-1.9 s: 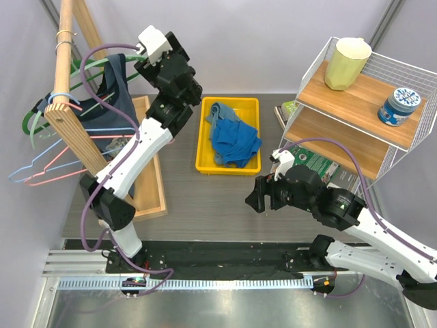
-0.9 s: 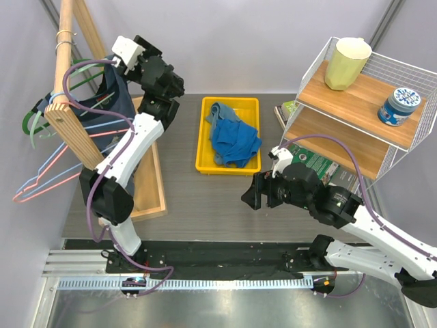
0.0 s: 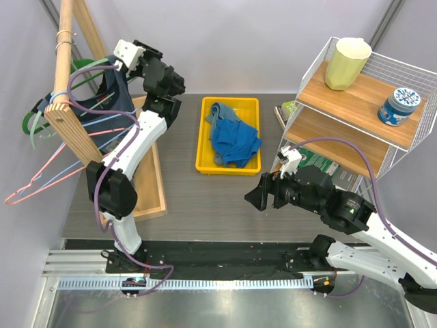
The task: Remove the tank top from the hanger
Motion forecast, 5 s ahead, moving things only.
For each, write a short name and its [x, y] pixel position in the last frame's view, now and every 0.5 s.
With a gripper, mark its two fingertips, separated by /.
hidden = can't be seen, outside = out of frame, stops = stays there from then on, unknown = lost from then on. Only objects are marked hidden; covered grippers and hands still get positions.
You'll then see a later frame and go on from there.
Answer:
slate blue printed tank top: [101, 121] [100, 121] [97, 120] [93, 119] [90, 121] [96, 126] [105, 129] [119, 132] [141, 138] [164, 144] [159, 128]
mint green hanger with metal hook: [80, 92] [81, 93] [73, 92] [68, 92] [63, 96] [69, 103] [83, 108] [106, 105] [134, 107] [167, 113] [182, 90]
robot's left gripper: [128, 54]/[133, 44] [123, 49]/[126, 43] [120, 51]/[121, 47] [113, 50]/[115, 46] [103, 51]/[104, 47] [111, 65]/[112, 62] [125, 70]/[126, 66] [150, 76]/[151, 73] [195, 84]/[196, 82] [234, 104]/[237, 102] [234, 94]/[237, 92]
robot's right gripper: [246, 196]/[265, 189] [247, 197]/[265, 189] [247, 197]/[265, 189] [247, 197]/[265, 189] [248, 198]/[266, 189] [248, 199]/[266, 190] [250, 200]/[267, 190] [255, 203]/[272, 191] [265, 206]/[280, 193] [274, 209]/[288, 197] [269, 206]/[284, 195]

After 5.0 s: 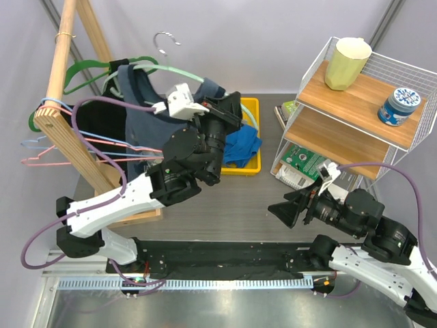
slate blue printed tank top: [158, 128] [194, 128] [192, 142] [185, 146] [179, 152] [183, 154] [214, 156] [243, 174] [244, 184] [247, 186] [247, 182]
mint green hanger with metal hook: [181, 90] [218, 106] [214, 129] [207, 129] [205, 125] [218, 126] [251, 126] [275, 134] [274, 149] [280, 155] [284, 160]
robot's left gripper: [235, 94]/[237, 92] [251, 145]/[253, 146] [236, 188]/[237, 189] [231, 158]/[233, 158] [236, 150]/[239, 150] [233, 158]/[249, 158] [181, 167]/[196, 176] [204, 146]/[224, 160] [218, 133]/[241, 146] [228, 117]/[235, 120] [221, 98]/[222, 98]
robot's right gripper: [269, 206]/[284, 195] [259, 198]/[274, 182] [245, 174]/[257, 159] [236, 190]/[247, 175] [228, 176]/[237, 168] [242, 174]/[244, 172] [276, 186]/[278, 185] [311, 196]/[312, 193] [307, 204]/[308, 201] [313, 210]/[314, 207] [321, 217]/[323, 214]

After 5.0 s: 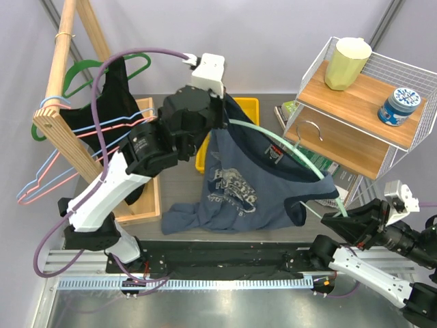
slate blue printed tank top: [247, 182] [263, 186] [243, 190] [231, 194] [233, 196] [231, 210] [230, 212] [229, 212] [229, 213] [225, 213] [219, 215]
mint green hanger with metal hook: [284, 160] [308, 154] [273, 123] [234, 125] [241, 125] [237, 153] [239, 163] [237, 166] [236, 166] [230, 174] [220, 186]
robot's left gripper: [221, 97]/[221, 98] [212, 117]/[213, 117] [212, 139]/[212, 139] [218, 152]/[218, 152] [212, 154]/[233, 160] [213, 140]/[230, 146] [227, 142]/[236, 146] [225, 138]/[234, 144] [237, 141]/[237, 141] [234, 138]/[235, 139] [218, 143]/[219, 144]
robot's right gripper: [322, 217]/[323, 214] [348, 223]/[348, 219] [301, 182]/[303, 180] [253, 164]/[256, 163] [268, 165]/[270, 163] [268, 193]/[269, 191] [270, 201]/[271, 198] [269, 204]/[270, 201] [268, 204]/[270, 201] [271, 208]/[279, 194] [295, 181]/[307, 173]

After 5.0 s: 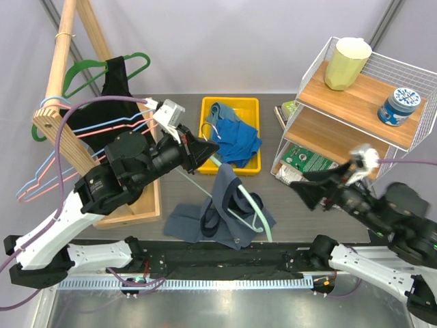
slate blue printed tank top: [218, 215] [218, 217] [220, 218] [224, 217] [234, 226] [234, 217] [221, 183] [217, 206] [216, 208] stops
mint green hanger with metal hook: [220, 187] [219, 191] [217, 187] [213, 177] [212, 177] [190, 188] [165, 198] [167, 202] [168, 206] [162, 209] [160, 213]
robot's left gripper: [217, 144]/[218, 145] [217, 154]/[218, 155] [217, 159]/[218, 159] [208, 140]/[209, 140] [213, 130]/[214, 131] [196, 133]/[197, 134] [174, 140]/[175, 141] [177, 147]/[178, 148] [181, 153]/[182, 153] [174, 157]/[174, 157] [174, 164]/[175, 164]
robot's right gripper: [289, 182]/[301, 173] [231, 203]/[234, 185] [228, 187]/[228, 186] [261, 184]/[261, 183] [287, 218]/[288, 217] [249, 150]/[250, 150] [247, 108]/[248, 107] [233, 182]/[234, 182] [223, 208]/[238, 196] [216, 230]/[230, 211] [226, 212]/[227, 211]

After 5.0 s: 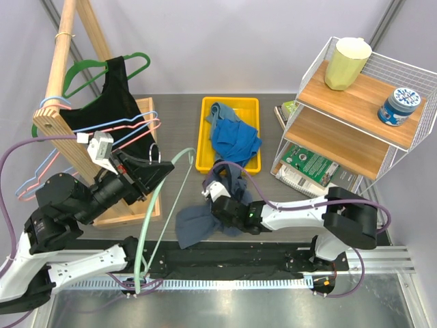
slate blue printed tank top: [214, 210] [218, 170] [217, 116] [232, 117] [231, 123] [227, 127] [231, 128] stops
mint green hanger with metal hook: [160, 213] [154, 220] [152, 225] [152, 228] [155, 230] [160, 228] [173, 219] [195, 203] [213, 187] [193, 207] [162, 244]
robot's left gripper: [174, 163]/[175, 164] [169, 173]/[170, 174] [169, 178]/[170, 178] [173, 181]/[174, 182] [175, 184]/[176, 185] [184, 181]/[184, 182] [191, 173]/[192, 173] [209, 158]/[210, 158] [226, 132]/[227, 132] [204, 162]/[204, 162] [186, 220]/[185, 221]
robot's right gripper: [226, 212]/[227, 211] [227, 163]/[228, 162] [225, 106]/[227, 105] [237, 110]/[238, 109] [220, 125]/[222, 125] [221, 133]/[225, 133] [220, 138]/[242, 131] [234, 171]/[256, 159] [245, 199]/[264, 186] [263, 191]/[282, 173] [268, 233]/[269, 204]

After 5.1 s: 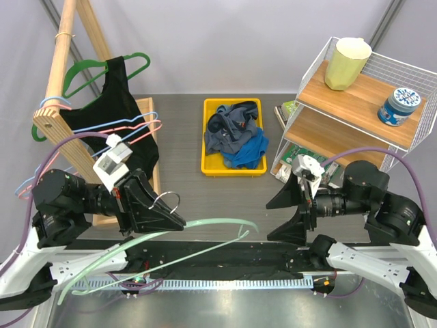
mint green hanger with metal hook: [158, 249] [164, 247] [172, 243] [208, 223] [244, 184] [246, 139] [207, 126] [175, 122] [143, 116] [116, 113] [93, 118]
robot's left gripper: [187, 222]/[186, 223] [194, 221]/[193, 222] [204, 213]/[203, 214] [196, 179]/[193, 204] [148, 174]/[154, 196] [144, 185]/[155, 202] [140, 195]/[149, 210] [144, 199]/[151, 214] [149, 201]/[156, 214] [160, 200]/[168, 211] [164, 198]/[173, 208]
robot's right gripper: [266, 235]/[265, 206] [254, 238]/[248, 220] [256, 239]/[255, 236] [279, 240]/[278, 237] [317, 222]/[318, 219] [285, 177]/[288, 175] [241, 145]/[243, 143] [226, 129]/[227, 127] [204, 125]/[205, 122] [183, 113]/[183, 110] [159, 121]/[159, 118]

